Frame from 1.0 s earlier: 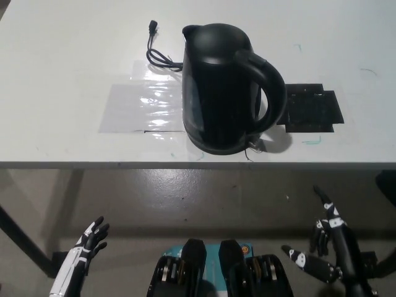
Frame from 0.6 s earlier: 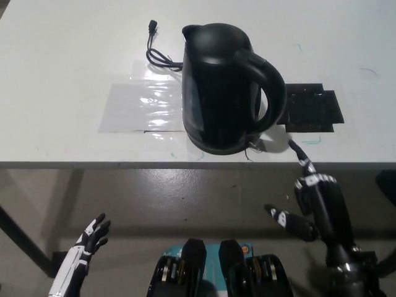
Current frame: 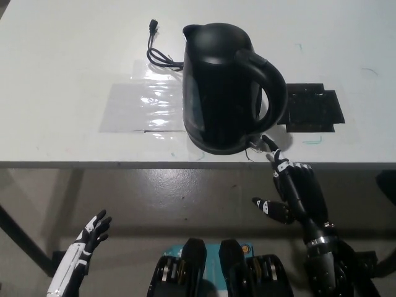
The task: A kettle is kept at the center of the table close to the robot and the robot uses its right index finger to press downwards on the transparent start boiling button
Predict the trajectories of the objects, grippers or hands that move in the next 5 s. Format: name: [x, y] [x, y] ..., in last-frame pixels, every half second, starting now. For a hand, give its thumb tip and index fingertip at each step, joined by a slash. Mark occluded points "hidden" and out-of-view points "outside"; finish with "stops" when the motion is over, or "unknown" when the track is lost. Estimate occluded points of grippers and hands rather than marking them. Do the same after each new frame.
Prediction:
left robot hand: [108, 236]/[105, 210] [109, 234]/[107, 208] [111, 232]/[109, 207] [111, 231]/[109, 206] [111, 230]/[109, 205] [111, 229]/[109, 204] [111, 227]/[109, 203] [111, 226]/[109, 200] [111, 226]/[110, 201] [112, 226]/[111, 202] [113, 231]/[111, 206]
right robot hand: [253, 200]/[263, 137] [255, 206]/[261, 143] [256, 205]/[260, 143] [256, 200]/[263, 139] [253, 194]/[262, 136] [250, 195]/[257, 137] [250, 194]/[257, 136] [250, 192]/[257, 135] [247, 183]/[262, 119] [256, 197]/[296, 122] [298, 276]/[331, 213]

